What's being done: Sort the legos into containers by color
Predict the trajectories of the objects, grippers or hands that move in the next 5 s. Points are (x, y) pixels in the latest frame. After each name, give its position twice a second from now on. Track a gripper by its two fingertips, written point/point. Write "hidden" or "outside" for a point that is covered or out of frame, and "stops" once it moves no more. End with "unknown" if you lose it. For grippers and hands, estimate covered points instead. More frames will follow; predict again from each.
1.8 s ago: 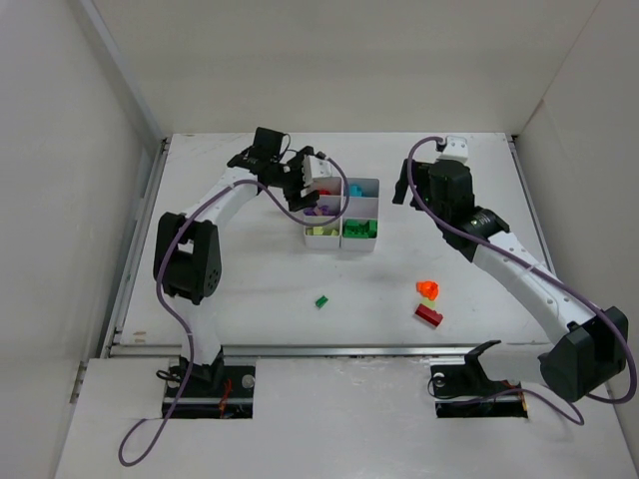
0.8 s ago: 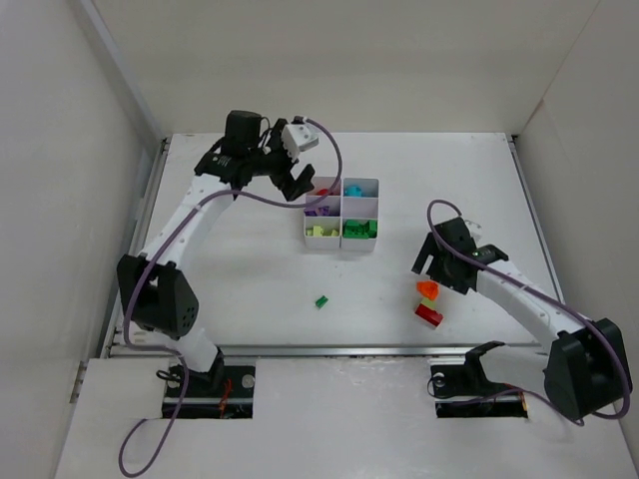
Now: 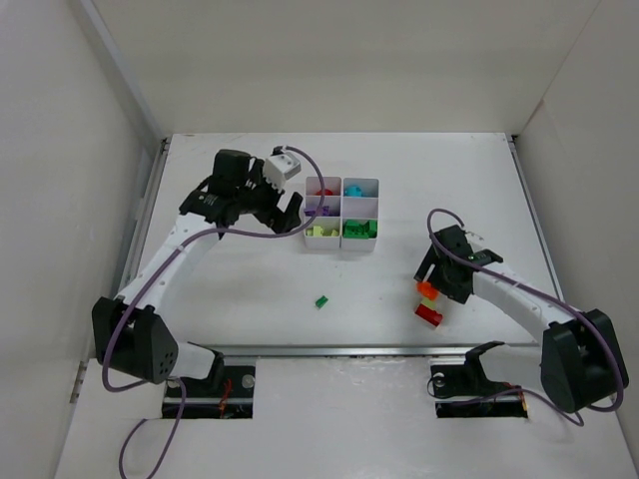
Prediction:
large orange lego: (428, 289) (428, 289) (428, 289) (428, 286) (428, 285) (427, 279) (424, 265) (420, 250) (418, 242) hidden hidden
robot's right gripper: (422, 280)/(449, 295) (423, 282)/(443, 293) (427, 282)/(437, 287) (430, 280)/(430, 280) (425, 274)/(437, 279) (425, 276)/(439, 281) (427, 275)/(434, 278) (428, 274)/(432, 275) (411, 213)/(415, 214) (367, 190)/(371, 190) (357, 191)/(361, 191)

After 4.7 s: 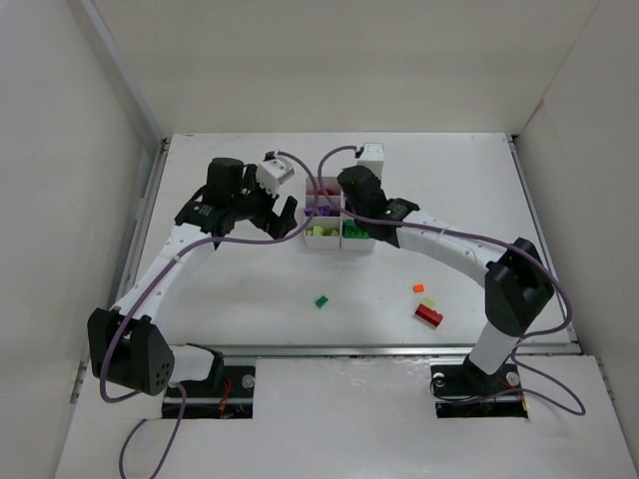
robot's left gripper: (271, 200)/(296, 223) (271, 200)/(296, 223) (270, 200)/(295, 223) (270, 200)/(295, 223) (268, 205)/(294, 228) (266, 205)/(292, 228) (265, 203)/(291, 226) (265, 203)/(291, 226) (258, 202)/(287, 222) (255, 200)/(284, 221) (253, 201)/(283, 219)
robot's right gripper: (357, 191)/(361, 191) (358, 193)/(362, 193) (359, 198)/(364, 199) (349, 193)/(376, 196) (398, 252)/(429, 255) (405, 283)/(430, 285) (412, 287)/(420, 288) (403, 257)/(411, 258) (360, 199)/(368, 199) (352, 194)/(370, 196) (373, 200)/(408, 205)

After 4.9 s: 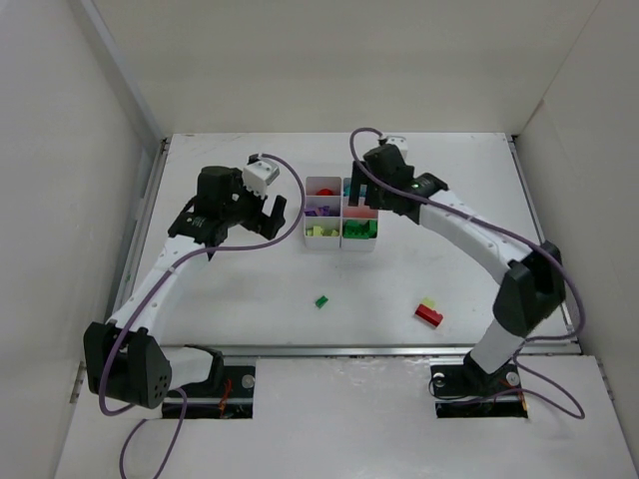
long red lego: (428, 315) (428, 315) (428, 315) (427, 315) (427, 315) (426, 315) (427, 301) (363, 208) (342, 184) stops
lime lego: (428, 303) (428, 303) (430, 303) (430, 303) (428, 303) (426, 303) (425, 290) (358, 197) hidden hidden hidden
robot's left gripper: (255, 200)/(284, 220) (243, 206)/(277, 218) (243, 215)/(277, 225) (242, 213)/(277, 224) (242, 215)/(276, 225) (241, 214)/(276, 225) (244, 213)/(277, 228) (296, 201)/(312, 235) (321, 177)/(338, 206) (333, 171)/(347, 193) (339, 181)/(344, 186)
robot's right gripper: (357, 196)/(391, 199) (415, 281)/(448, 293) (411, 303)/(444, 315) (414, 292)/(441, 306) (419, 294)/(441, 308) (416, 300)/(434, 309) (419, 284)/(430, 290) (365, 176)/(375, 182) (337, 161)/(347, 166) stops

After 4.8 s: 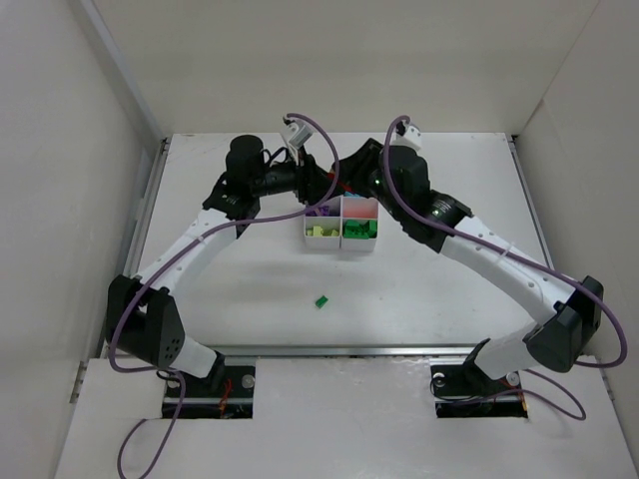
long red lego: (338, 183) (340, 188) (328, 203) (289, 198) (267, 191) (275, 191) (285, 193) (298, 186) (302, 181) (303, 181) (312, 184)
lime lego: hidden hidden hidden hidden (326, 229) (320, 229) (313, 230) stops
robot's left gripper: (339, 181)/(345, 188) (338, 186)/(343, 191) (325, 202)/(330, 208) (266, 191)/(276, 194) (260, 192)/(270, 195) (262, 191)/(272, 194) (281, 194)/(290, 198) (295, 184)/(304, 187) (299, 184)/(308, 187) (299, 182)/(307, 184) (304, 181)/(313, 185)
robot's right gripper: (336, 162)/(346, 167) (337, 167)/(347, 172) (344, 169)/(354, 173) (323, 204)/(334, 206) (323, 219)/(335, 220) (319, 222)/(339, 222) (350, 189)/(377, 193) (396, 196)/(422, 204) stops

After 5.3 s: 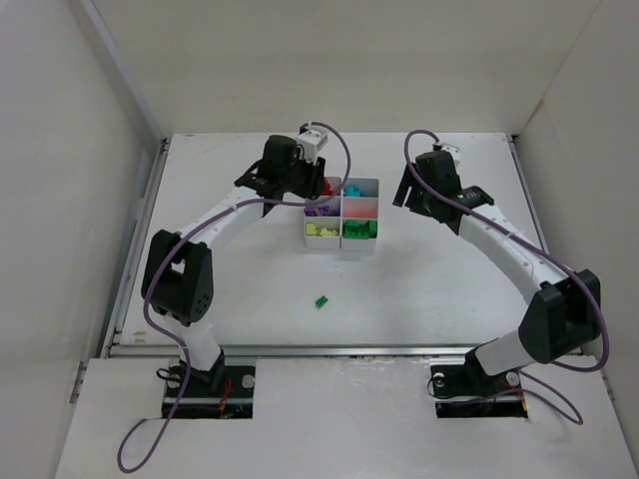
long green lego: (359, 230) (359, 230) hidden (359, 230) (359, 230) (359, 230) (359, 230) hidden (359, 230) (359, 230) (355, 253)
robot's left gripper: (316, 182)/(324, 186) (305, 163)/(336, 176) (257, 153)/(294, 162) (187, 213)/(228, 210) (187, 214)/(228, 209) (189, 216)/(229, 211) stops
robot's right gripper: (399, 197)/(425, 205) (396, 197)/(427, 202) (348, 237)/(380, 223) (315, 318)/(336, 293) (306, 315)/(325, 295) (308, 309)/(322, 295) (314, 305)/(321, 298) (309, 286)/(318, 279) (353, 216)/(364, 215) (355, 218)/(366, 217) (350, 220)/(373, 218)

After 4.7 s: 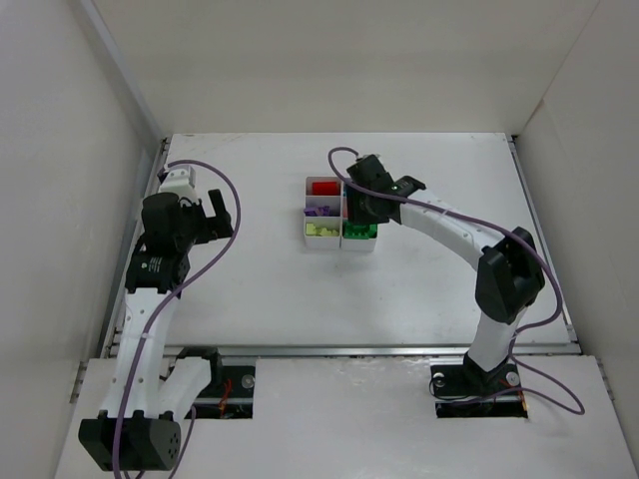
long green lego: (359, 230) (352, 270) (348, 282) (348, 284) (349, 283) hidden hidden hidden hidden hidden hidden
robot's right gripper: (353, 220)/(370, 219) (352, 216)/(376, 215) (340, 255)/(369, 241) (340, 289)/(359, 275) (345, 287)/(352, 281) (361, 242)/(368, 233) (363, 231)/(367, 221) (360, 227)/(364, 217) (356, 229)/(361, 218) (354, 234)/(363, 214) (352, 238)/(365, 212)

